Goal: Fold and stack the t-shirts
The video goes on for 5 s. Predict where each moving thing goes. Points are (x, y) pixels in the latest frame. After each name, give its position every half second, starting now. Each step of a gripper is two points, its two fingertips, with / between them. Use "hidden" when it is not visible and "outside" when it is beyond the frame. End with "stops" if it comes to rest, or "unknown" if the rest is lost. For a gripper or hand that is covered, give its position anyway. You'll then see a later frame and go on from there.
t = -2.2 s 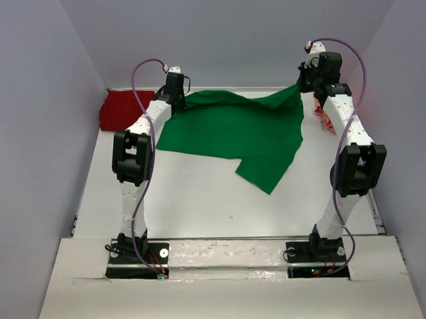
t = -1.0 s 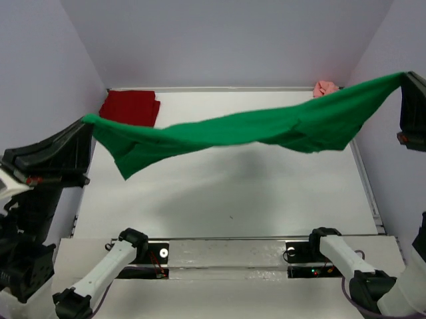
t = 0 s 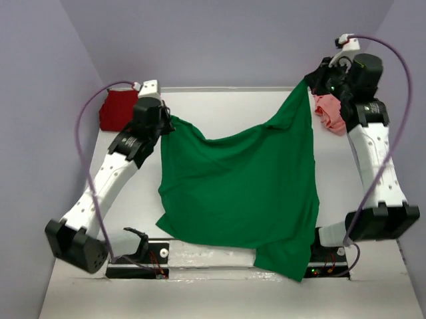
green t-shirt: (246, 187) (242, 167) (240, 159) (233, 153) (230, 148) (229, 145) (230, 134) (232, 101) (247, 113) (249, 150) (242, 184)
robot's left gripper: (168, 119)/(168, 119) (183, 128)/(183, 128) (179, 115)/(179, 115) (165, 110)/(165, 110) (163, 98)/(163, 98) (165, 103)/(165, 103) (167, 82)/(167, 82) (158, 61)/(158, 61) (112, 66)/(112, 66) (92, 111)/(92, 111) (147, 110)/(147, 110)
robot's right gripper: (305, 76)/(305, 76) (291, 89)/(291, 89) (287, 94)/(287, 94) (290, 69)/(290, 69) (286, 79)/(286, 79) (284, 80)/(284, 80) (294, 50)/(294, 50) (305, 40)/(305, 40) (385, 22)/(385, 22) (420, 80)/(420, 80) (321, 57)/(321, 57)

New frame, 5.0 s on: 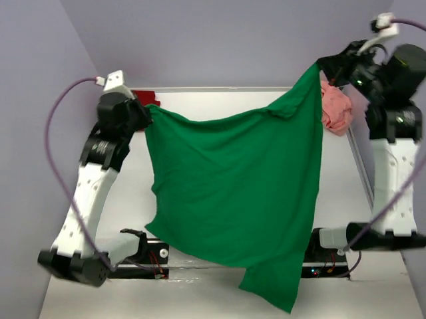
green t-shirt: (242, 186) (242, 164) (241, 160) (241, 161) (241, 163) stops
robot's left gripper: (148, 110)/(148, 110) (167, 128)/(167, 128) (172, 113)/(172, 113) (169, 120)/(169, 120) (167, 130)/(167, 130) (166, 139)/(166, 139) (158, 144)/(169, 140) (154, 138)/(166, 132) (154, 135)/(165, 130) (158, 131)/(169, 126) (165, 129)/(176, 125)
robot's right gripper: (320, 57)/(320, 57) (292, 93)/(292, 93) (286, 97)/(286, 97) (289, 99)/(289, 99) (300, 108)/(300, 108) (299, 126)/(299, 126) (303, 132)/(303, 132) (303, 142)/(303, 142) (302, 152)/(303, 152) (292, 132)/(306, 135) (289, 118)/(293, 119)

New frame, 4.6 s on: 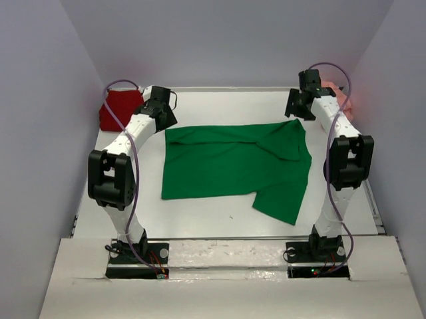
robot's left gripper: (159, 129)/(171, 123) (165, 129)/(176, 125) (166, 129)/(178, 124) (168, 129)/(179, 124) (168, 130)/(179, 125) (169, 130)/(180, 126) (170, 136)/(182, 132) (168, 141)/(179, 137) (173, 135)/(176, 134) (172, 135)/(175, 134) (177, 141)/(177, 141)
robot's right gripper: (290, 116)/(305, 119) (289, 125)/(294, 126) (295, 130)/(301, 131) (296, 122)/(299, 123) (297, 126)/(297, 126) (305, 135)/(305, 135) (302, 135)/(310, 136) (303, 113)/(313, 115) (297, 114)/(307, 116) (295, 116)/(306, 117) (294, 117)/(304, 118)

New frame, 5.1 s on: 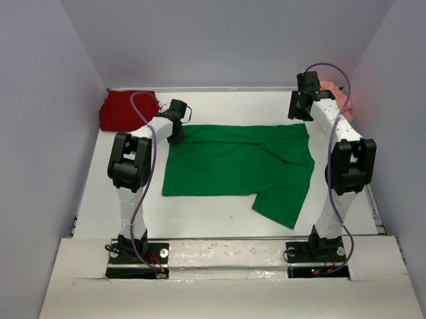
green t-shirt: (244, 166) (242, 166) (241, 163) (239, 159) (237, 155) stops
robot's left gripper: (177, 142)/(177, 142) (175, 142)/(175, 142) (172, 141)/(172, 141) (167, 137)/(167, 137) (165, 137)/(168, 135) (162, 133)/(180, 125) (166, 163)/(184, 157) (157, 167)/(176, 159) (161, 169)/(180, 163) (166, 169)/(186, 164) (168, 169)/(187, 164)
robot's right gripper: (294, 118)/(304, 119) (296, 130)/(296, 130) (294, 143)/(294, 143) (290, 129)/(290, 129) (289, 129)/(289, 129) (293, 112)/(300, 112) (285, 157)/(295, 158) (281, 191)/(291, 192) (287, 204)/(297, 210) (282, 209)/(290, 214) (289, 204)/(295, 209)

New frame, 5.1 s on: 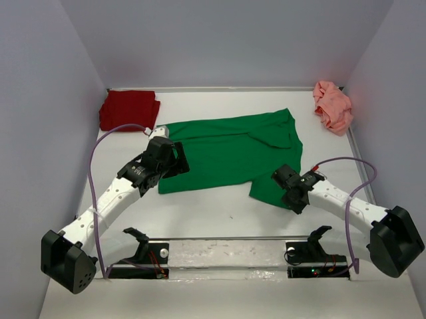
robot's left gripper: (168, 169)/(187, 164) (169, 169)/(188, 165) (170, 170)/(189, 165) (172, 170)/(191, 166) (171, 170)/(191, 167) (169, 179)/(190, 172) (162, 192)/(179, 183) (152, 197)/(165, 187) (150, 200)/(161, 191) (156, 195)/(163, 191) (162, 191)/(162, 191)
robot's right gripper: (289, 204)/(294, 208) (288, 206)/(292, 210) (286, 206)/(291, 210) (287, 206)/(288, 207) (289, 199)/(289, 199) (286, 182)/(286, 182) (282, 175)/(282, 175) stops

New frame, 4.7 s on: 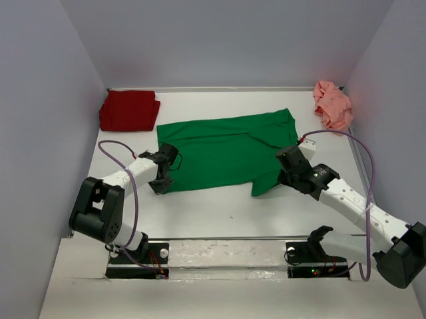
green t-shirt: (232, 153) (231, 152) (230, 148) (230, 144) (231, 141) stops
robot's left gripper: (161, 192)/(161, 192) (161, 187)/(161, 187) (156, 178)/(156, 178) (157, 155)/(157, 155) (160, 149)/(160, 149) (160, 146)/(160, 146) (156, 142)/(156, 142) (158, 139)/(158, 139) (151, 147)/(163, 140) (146, 143)/(162, 135) (163, 141)/(181, 135)
robot's right gripper: (284, 175)/(284, 175) (290, 172)/(290, 172) (296, 151)/(296, 151) (291, 133)/(291, 133) (289, 113)/(289, 113) (287, 114)/(287, 114) (290, 113)/(290, 113) (289, 115)/(289, 115) (288, 110)/(288, 110) (286, 111)/(286, 111) (277, 111)/(286, 111)

